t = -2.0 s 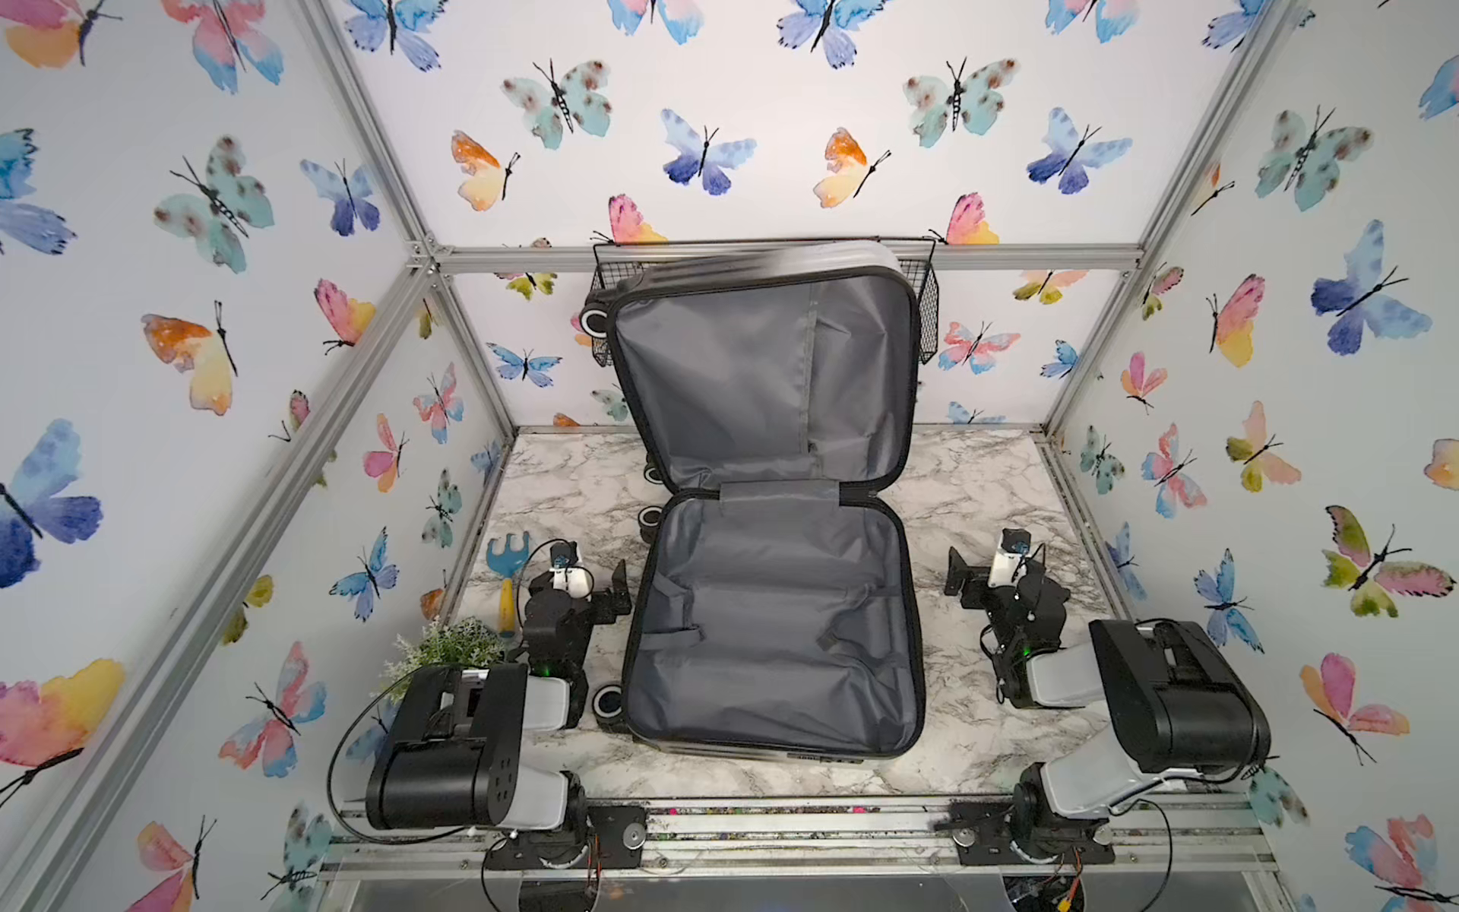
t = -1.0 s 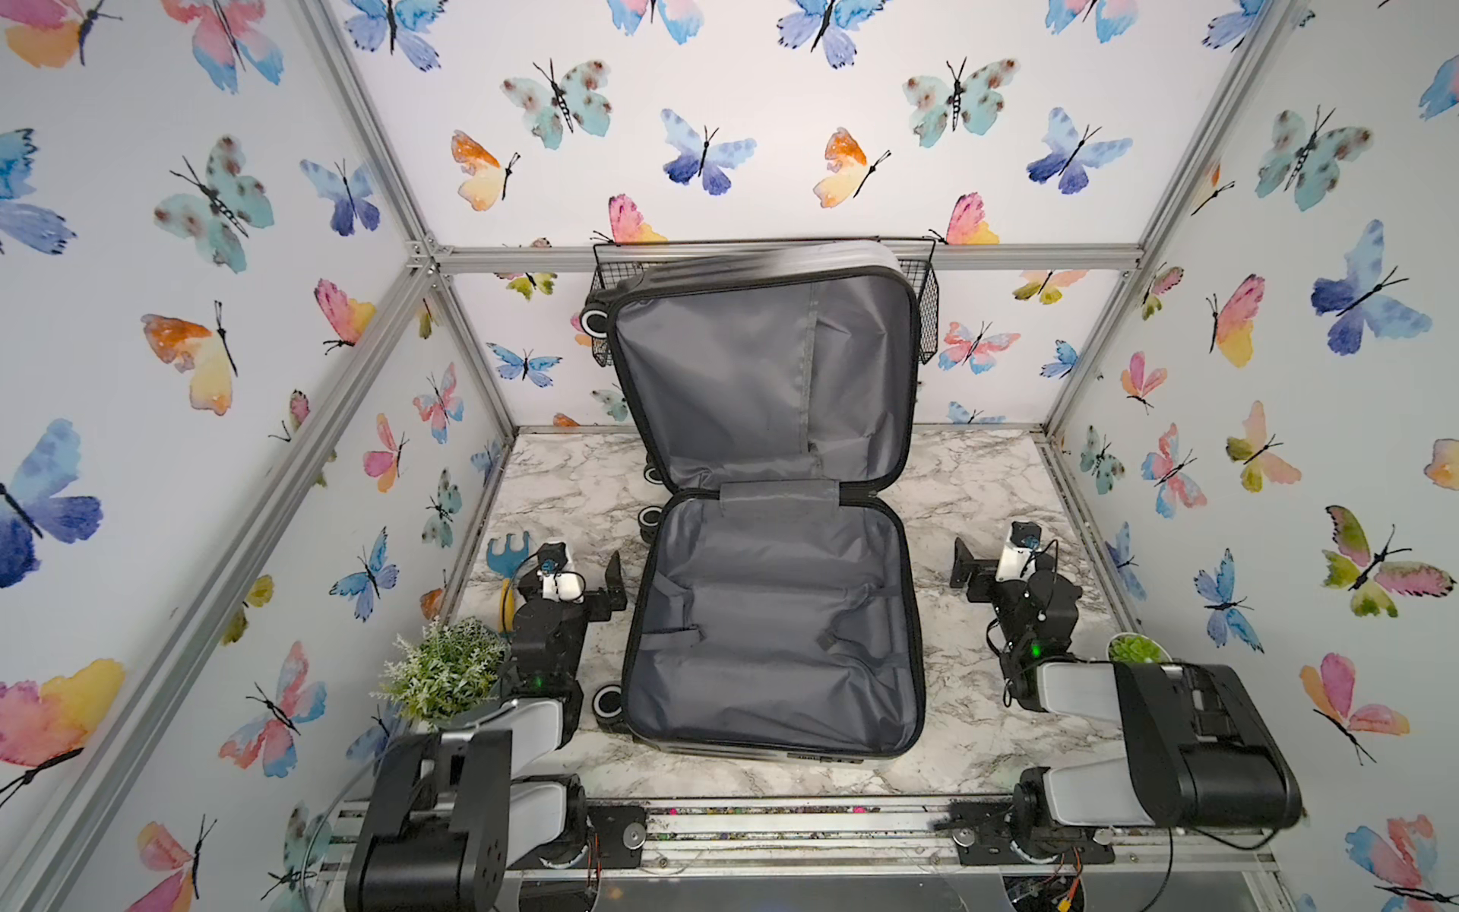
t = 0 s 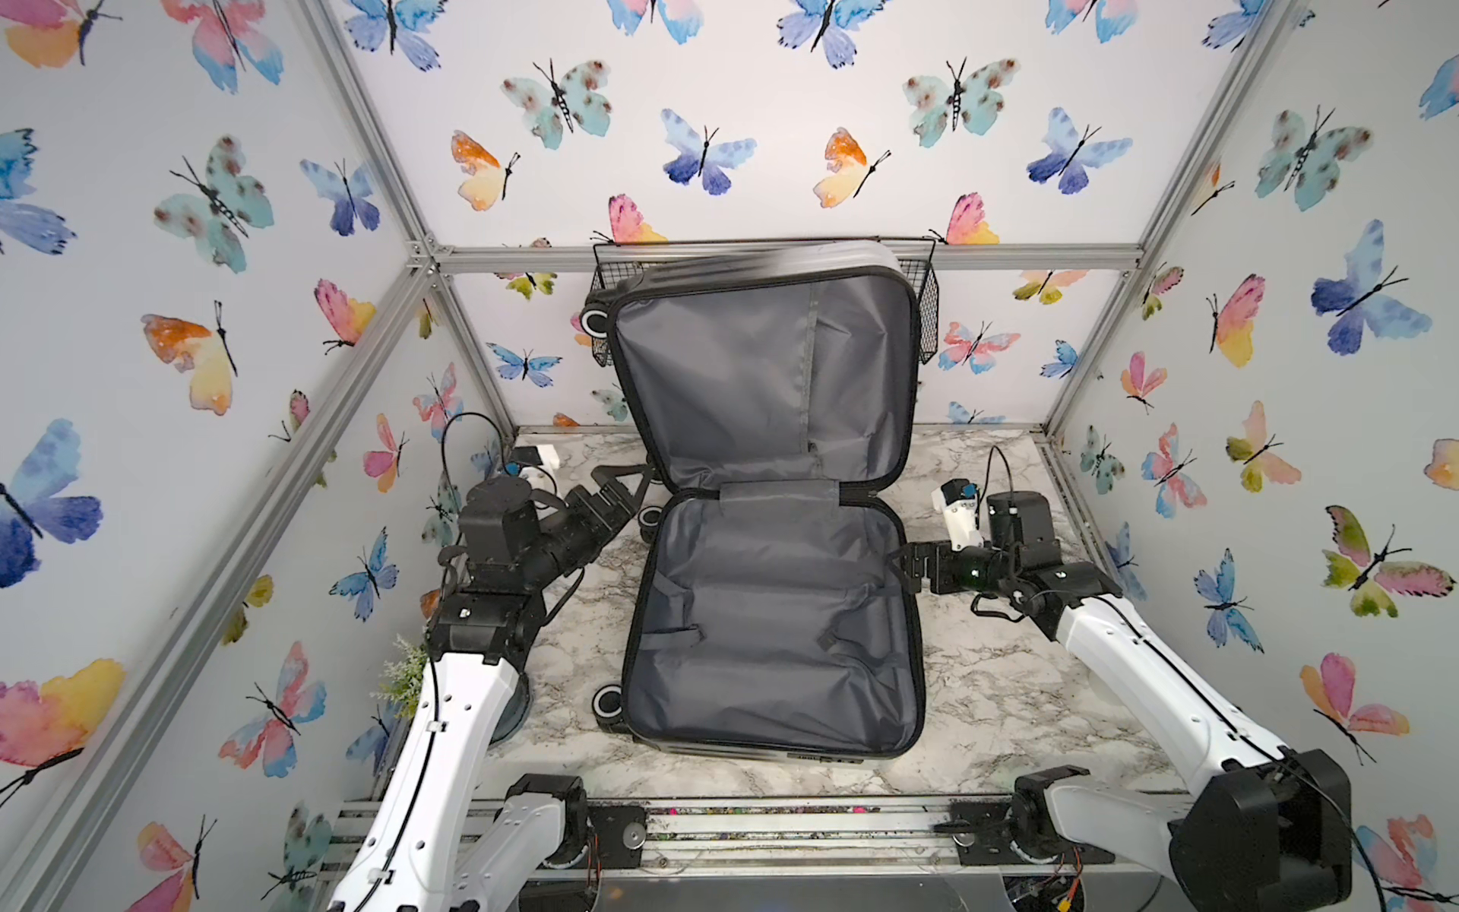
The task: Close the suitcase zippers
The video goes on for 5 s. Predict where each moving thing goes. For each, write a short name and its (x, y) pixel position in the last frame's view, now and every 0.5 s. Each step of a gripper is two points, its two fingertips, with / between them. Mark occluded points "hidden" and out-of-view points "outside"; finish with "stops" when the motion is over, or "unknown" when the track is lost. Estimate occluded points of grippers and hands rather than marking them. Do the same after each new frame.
black and white astronaut suitcase: (766, 499) (766, 499) (768, 499) (765, 499) (759, 502) (755, 504) (750, 527) (737, 547) (727, 559) stops
robot's left gripper: (615, 507)/(646, 470) (673, 393)/(693, 339) (699, 330)/(716, 271) (689, 287)/(695, 249) (698, 282)/(698, 275) (722, 378)/(726, 371) (688, 489)/(695, 476) (644, 592)/(678, 551) (562, 580)/(615, 535) (513, 528)/(563, 481) (560, 491)/(605, 454)
robot's right gripper: (888, 560)/(934, 556) (884, 592)/(908, 596) (898, 600)/(902, 601) (897, 597)/(901, 598) (893, 590)/(897, 591) (872, 568)/(875, 570) (861, 553)/(883, 574) (939, 535)/(978, 563) (899, 487)/(941, 506) (905, 446)/(937, 466) (869, 468)/(891, 489)

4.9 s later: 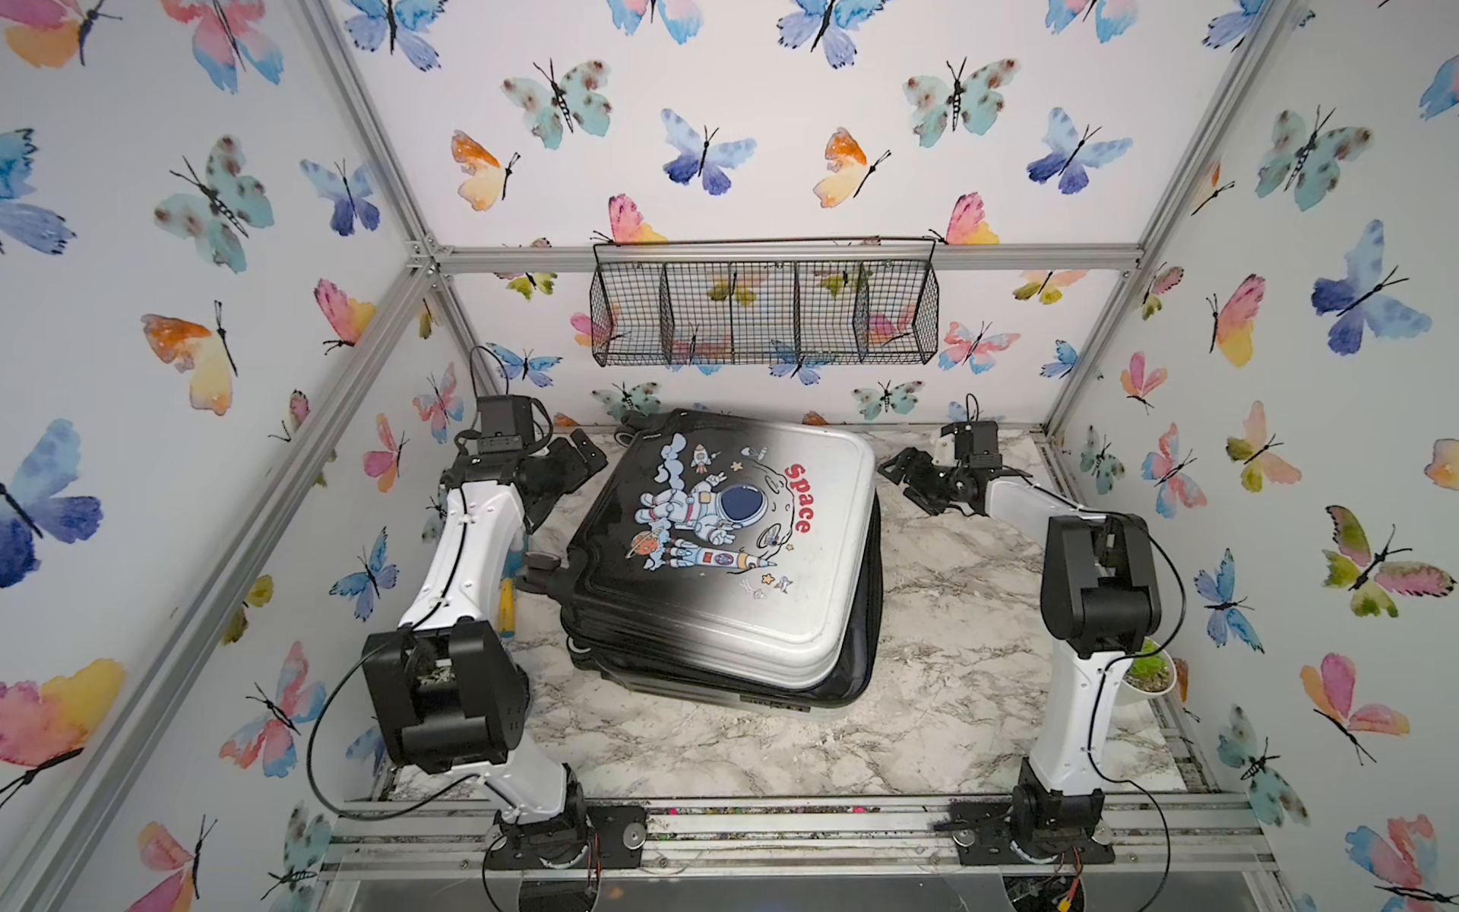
black and white astronaut suitcase: (727, 559) (723, 565) (718, 581) (748, 627) (745, 645) (745, 645) (745, 645) (744, 642) (738, 591) (736, 557) (733, 543)
robot's left gripper: (554, 494)/(599, 456) (585, 470)/(629, 439) (658, 443)/(699, 422) (754, 444)/(796, 430) (698, 445)/(756, 435) (486, 603)/(546, 560) (558, 646)/(585, 619) (584, 629)/(588, 625) (579, 609)/(583, 605) (585, 581)/(588, 577) (577, 547)/(581, 545)
robot's right gripper: (877, 469)/(901, 490) (845, 470)/(865, 488) (860, 519)/(882, 530) (882, 583)/(908, 595) (894, 584)/(924, 596) (890, 551)/(920, 561) (871, 557)/(901, 564) (863, 555)/(894, 561) (832, 485)/(862, 490) (864, 490)/(891, 493) (901, 580)/(931, 557)

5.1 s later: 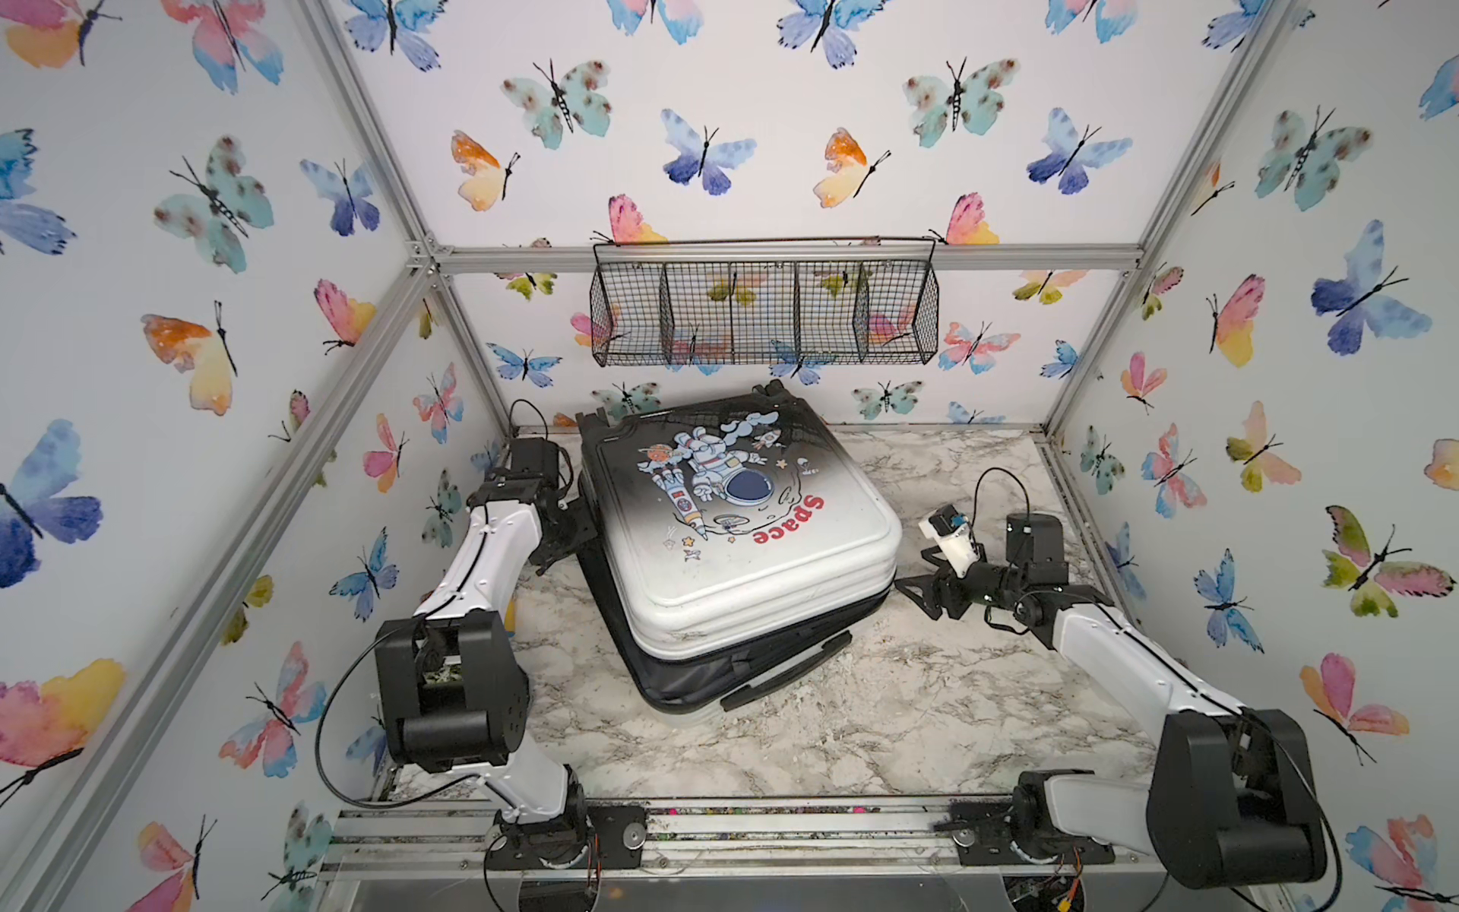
black and white astronaut suitcase: (732, 540) (714, 540) (701, 544) (687, 550) (680, 554) (679, 554) (679, 556) (682, 557) (686, 568) (672, 588) (670, 581)
robot's left gripper: (574, 542)/(579, 540) (561, 528)/(565, 527) (561, 513)/(565, 512) (551, 513)/(554, 512) (549, 511)/(552, 510) (549, 512)/(552, 511) (549, 513)/(552, 513) (549, 518)/(552, 517) (542, 527)/(546, 525) (538, 535)/(542, 533) (529, 537)/(533, 534)
robot's right gripper: (895, 584)/(919, 557) (873, 589)/(882, 561) (850, 595)/(854, 564) (823, 632)/(823, 602) (816, 644)/(815, 622) (814, 638)/(814, 623) (814, 624)/(815, 616) (827, 619)/(827, 618) (835, 646)/(835, 645) (824, 691)/(825, 690) (829, 673)/(829, 672)

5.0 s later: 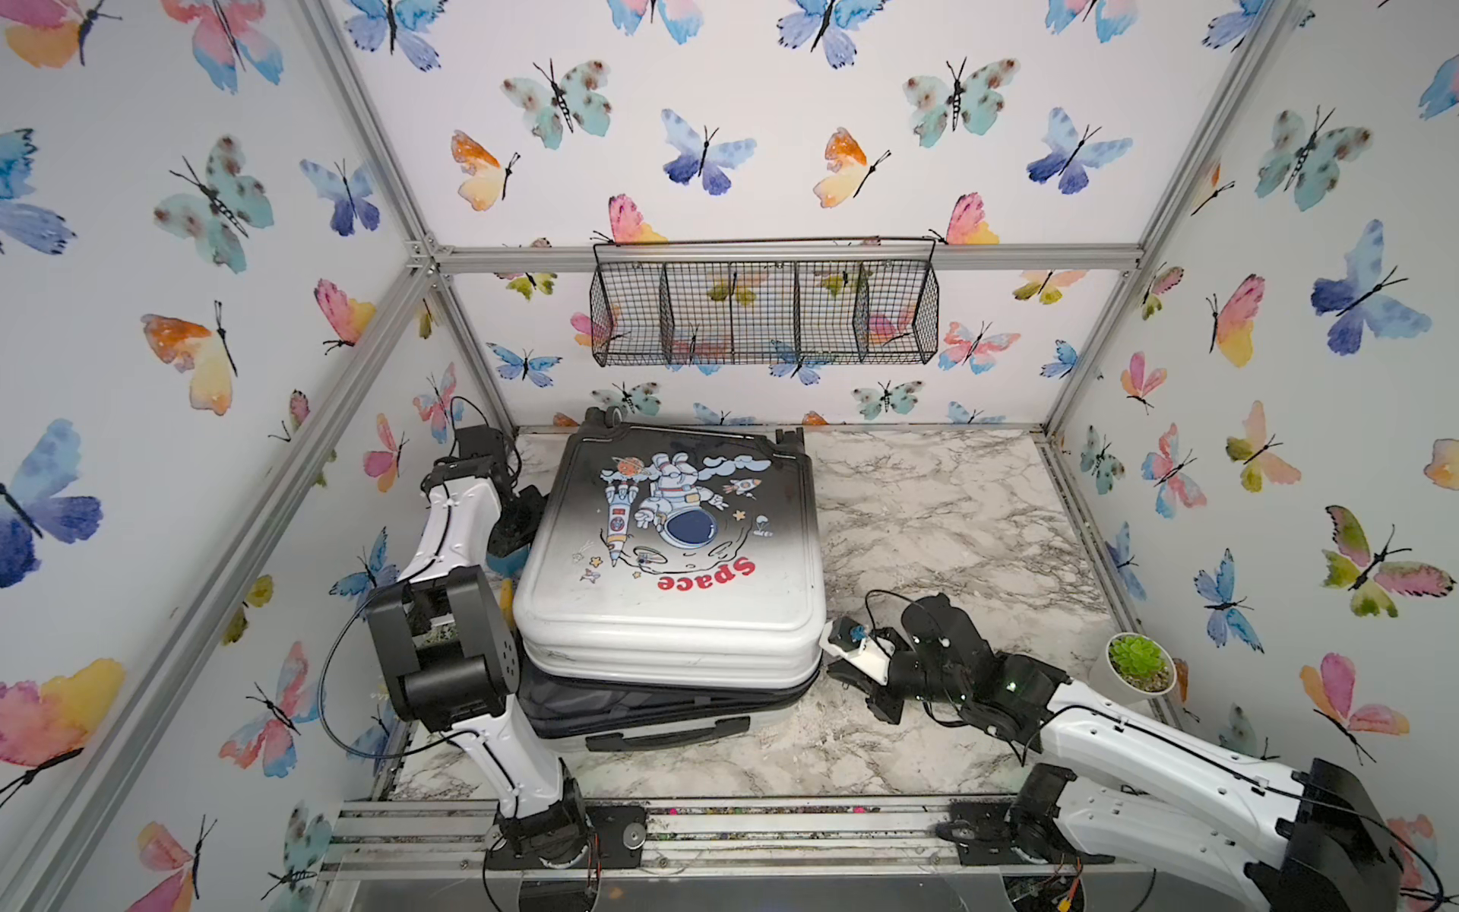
black and white astronaut suitcase: (670, 581) (683, 573) (689, 586) (677, 591) (668, 591) (678, 586) (710, 573) (741, 561) (755, 561) (714, 527) (709, 527)
robot's left gripper: (529, 537)/(533, 534) (525, 582)/(529, 578) (535, 594)/(538, 590) (510, 593)/(513, 588) (494, 580)/(498, 575) (505, 590)/(508, 585) (556, 595)/(559, 590) (585, 603)/(588, 597) (598, 612)/(601, 606) (607, 634)/(608, 628) (616, 639)/(617, 634)
robot's right gripper: (829, 673)/(829, 672) (853, 604)/(854, 603) (852, 633)/(852, 632) (846, 639)/(846, 639) (836, 648)/(837, 648) (813, 665)/(814, 665) (774, 683)/(774, 683) (780, 695)/(780, 695) (803, 684)/(804, 683) (844, 597)/(844, 597) (851, 608)/(855, 597)

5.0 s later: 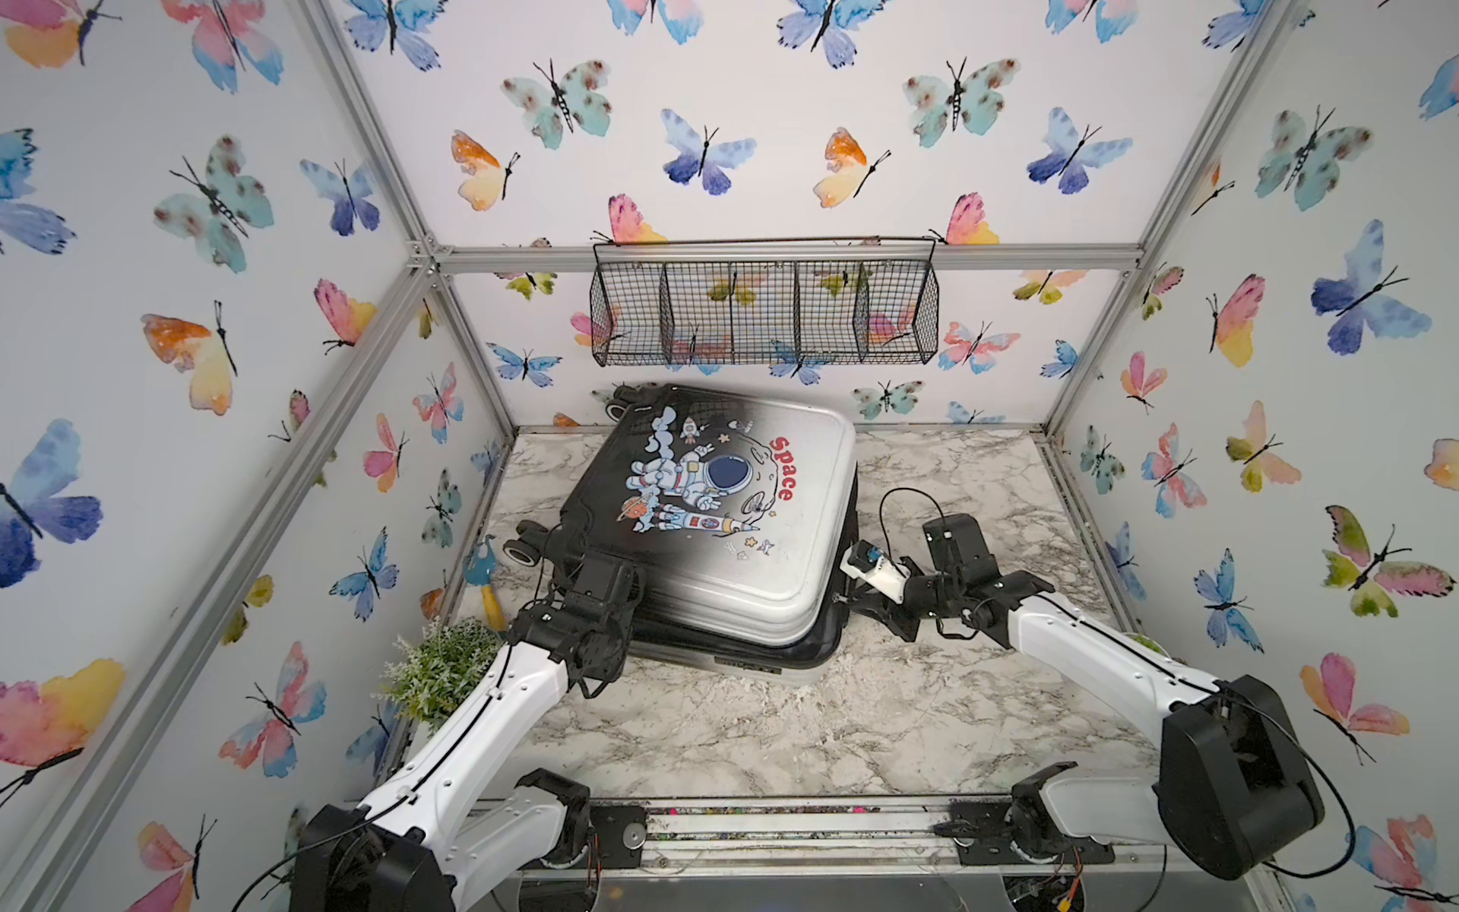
black and white astronaut suitcase: (709, 527) (713, 523) (715, 522) (719, 522) (722, 522) (729, 525) (732, 527) stops
robot's right gripper: (851, 608)/(855, 597) (849, 611)/(855, 591) (848, 596)/(852, 583) (846, 597)/(847, 595) (839, 617)/(839, 616) (835, 649)/(835, 649) (853, 663)/(865, 631) (846, 657)/(858, 626) (843, 637)/(846, 631) (849, 637)/(851, 632) (841, 658)/(842, 657)

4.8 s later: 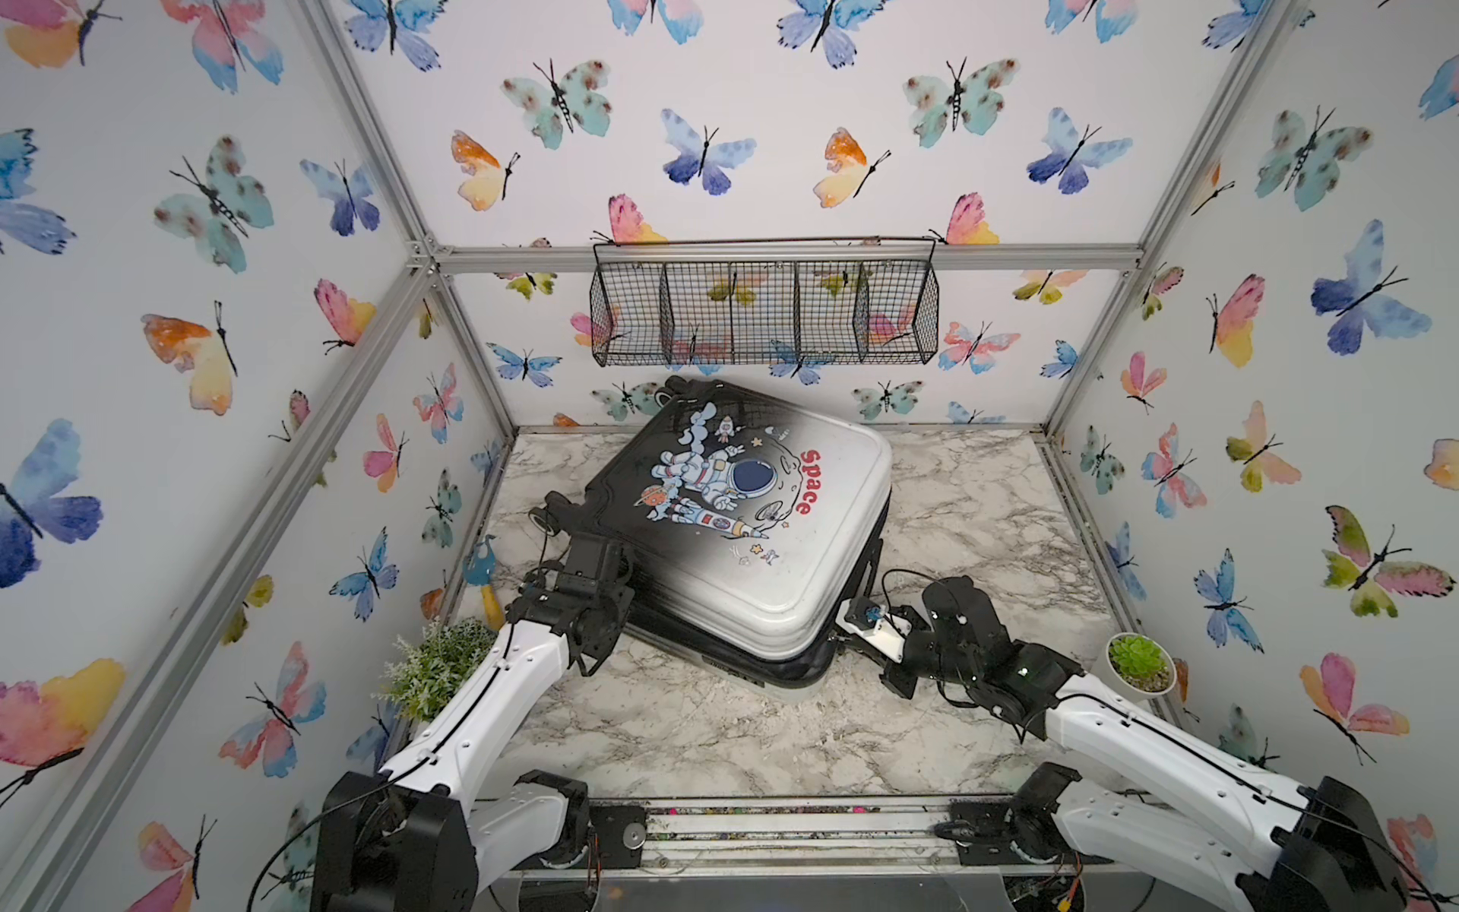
black and white astronaut suitcase: (736, 529) (745, 540) (750, 540) (736, 548) (745, 561) (759, 542) (769, 531) (777, 524) (782, 520) stops
robot's left gripper: (614, 615)/(615, 611) (612, 615)/(615, 611) (614, 622)/(617, 617) (615, 643)/(617, 638) (615, 648)/(617, 643) (614, 650)/(638, 598) (580, 570)/(640, 551) (573, 530)/(629, 558) (588, 531)/(626, 576) (626, 547)/(648, 580) (619, 548)/(648, 589)
robot's right gripper: (846, 646)/(846, 644) (837, 667)/(838, 665) (841, 647)/(842, 645) (847, 635)/(847, 634) (835, 675)/(836, 673) (883, 610)/(884, 609) (914, 569)/(915, 568) (923, 530)/(923, 529) (924, 521)/(925, 520) stops

